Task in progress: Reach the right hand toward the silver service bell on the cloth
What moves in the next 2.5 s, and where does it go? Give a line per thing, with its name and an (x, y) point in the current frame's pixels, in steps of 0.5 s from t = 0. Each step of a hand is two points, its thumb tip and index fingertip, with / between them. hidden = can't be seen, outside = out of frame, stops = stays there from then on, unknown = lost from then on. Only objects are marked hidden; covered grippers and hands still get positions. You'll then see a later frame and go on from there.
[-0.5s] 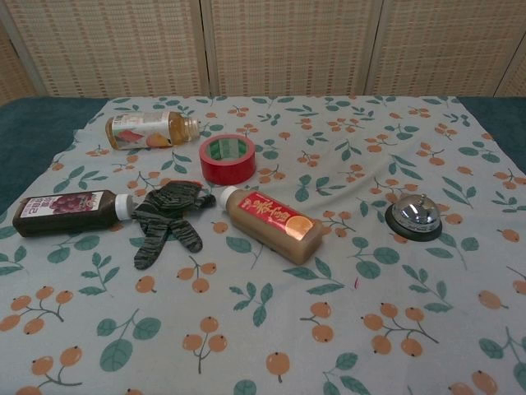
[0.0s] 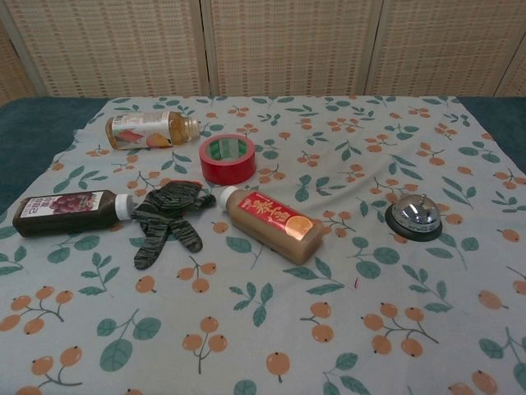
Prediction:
five-fingered robot hand: outside outside (482, 194)/(422, 172) (463, 204)/(407, 182) (448, 207)/(395, 184) (444, 199)/(390, 177)

